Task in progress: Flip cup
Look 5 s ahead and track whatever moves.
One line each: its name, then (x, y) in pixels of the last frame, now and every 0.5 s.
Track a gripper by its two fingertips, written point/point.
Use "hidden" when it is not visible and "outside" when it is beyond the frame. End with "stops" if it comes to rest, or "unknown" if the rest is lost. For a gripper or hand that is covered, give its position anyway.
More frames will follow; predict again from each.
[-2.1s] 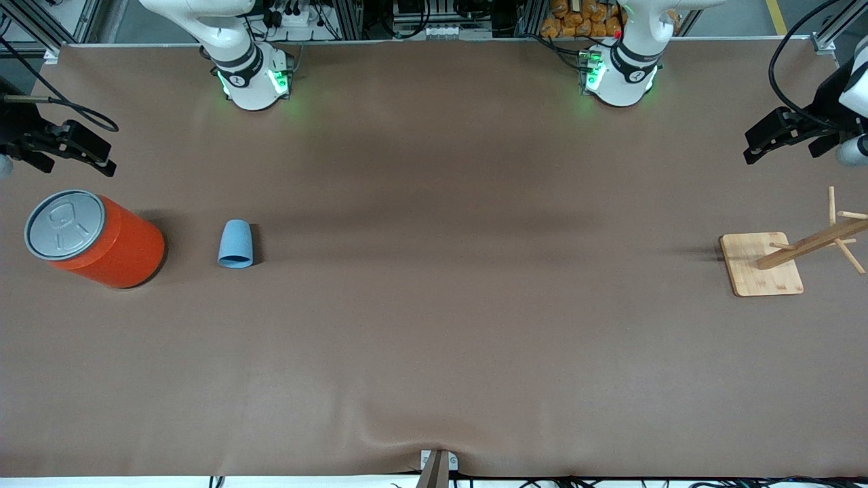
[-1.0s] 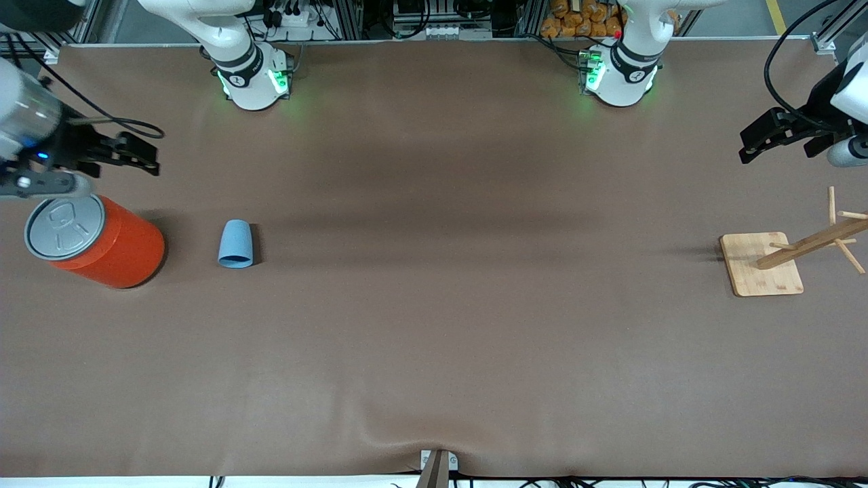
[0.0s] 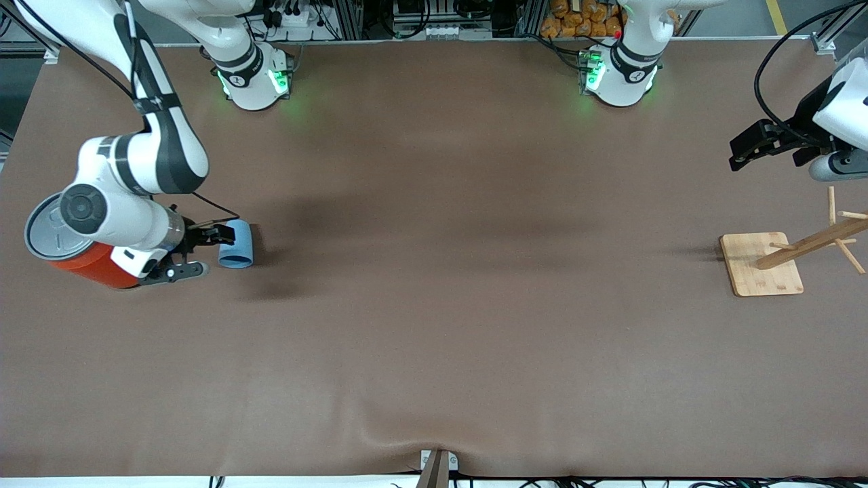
light blue cup: (236, 244) (237, 244) (237, 244) (244, 248) (312, 253) (401, 244) (437, 234) (452, 226) (458, 226) (457, 232) (457, 236)
robot's left gripper: (734, 166)/(792, 161) (733, 167)/(791, 162) (734, 168)/(792, 162) (731, 169)/(788, 164) (726, 173)/(782, 168) (720, 178)/(776, 173) (712, 180)/(766, 176) (696, 191)/(747, 189) (672, 204)/(718, 203) (642, 220)/(681, 218) (592, 239)/(619, 232)
robot's right gripper: (190, 248)/(228, 240) (209, 246)/(244, 239) (218, 249)/(249, 243) (226, 253)/(254, 246) (298, 265)/(326, 245) (415, 256)/(425, 227) (453, 240)/(452, 212) (459, 238)/(458, 212) (461, 238)/(461, 213) (459, 243)/(460, 214) (453, 209)/(456, 176)

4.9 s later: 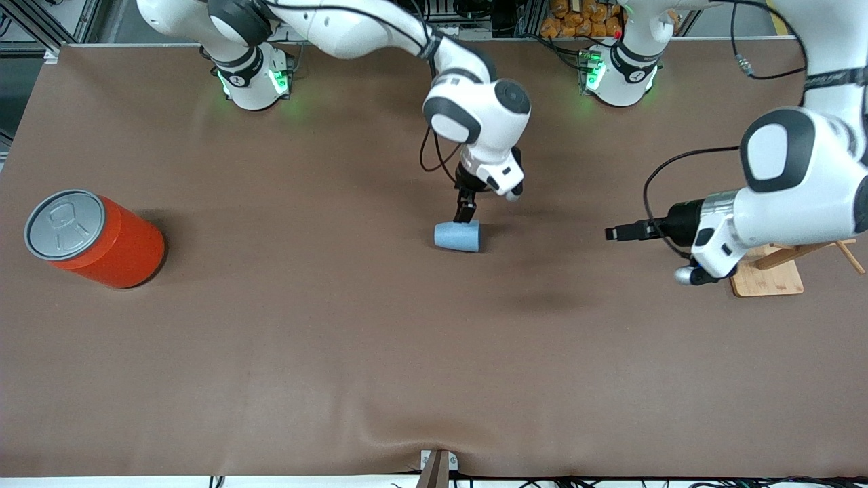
light blue cup: (457, 236) (457, 236) (457, 236) (457, 236) (457, 236) (457, 236) (457, 236) (457, 236) (461, 243) (488, 261) (554, 277)
robot's left gripper: (606, 235)/(637, 229) (564, 249)/(585, 244) (538, 245)/(550, 244) (517, 244)/(524, 246) (499, 244)/(503, 248) (490, 242)/(494, 246) (478, 240)/(483, 244) (465, 233)/(469, 236) (464, 237)/(465, 237) (486, 259)/(487, 259) (554, 278)/(555, 278)
robot's right gripper: (456, 220)/(457, 189) (400, 230)/(421, 197) (274, 281)/(313, 251) (190, 260)/(243, 252) (78, 198)/(130, 207) (63, 163)/(113, 174) (62, 169)/(113, 180) (55, 170)/(105, 181) stops

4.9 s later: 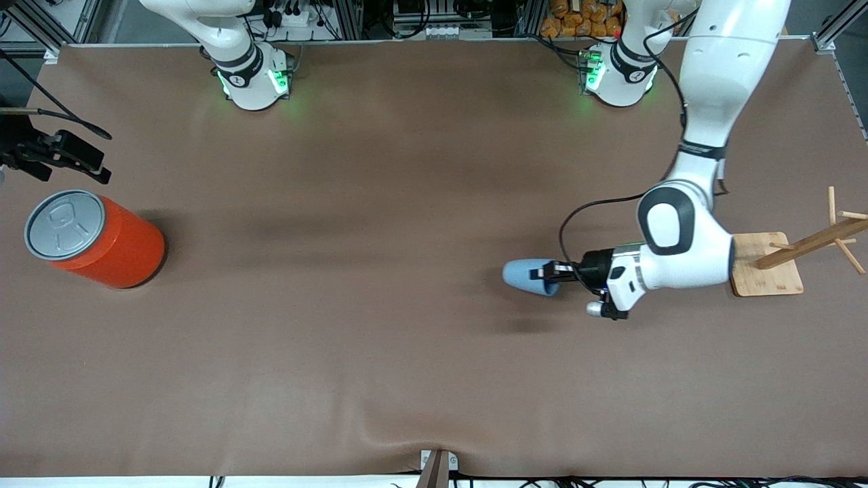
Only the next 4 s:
light blue cup: (530, 277) (612, 279) hidden hidden hidden hidden (656, 278) stops
robot's left gripper: (531, 275)/(532, 275) (609, 281)/(611, 281) (654, 281)/(656, 281) (652, 285)/(655, 285) (648, 286)/(651, 286) (644, 288)/(657, 285) (660, 298)/(698, 288) (696, 261)/(741, 249) (723, 197)/(772, 185)

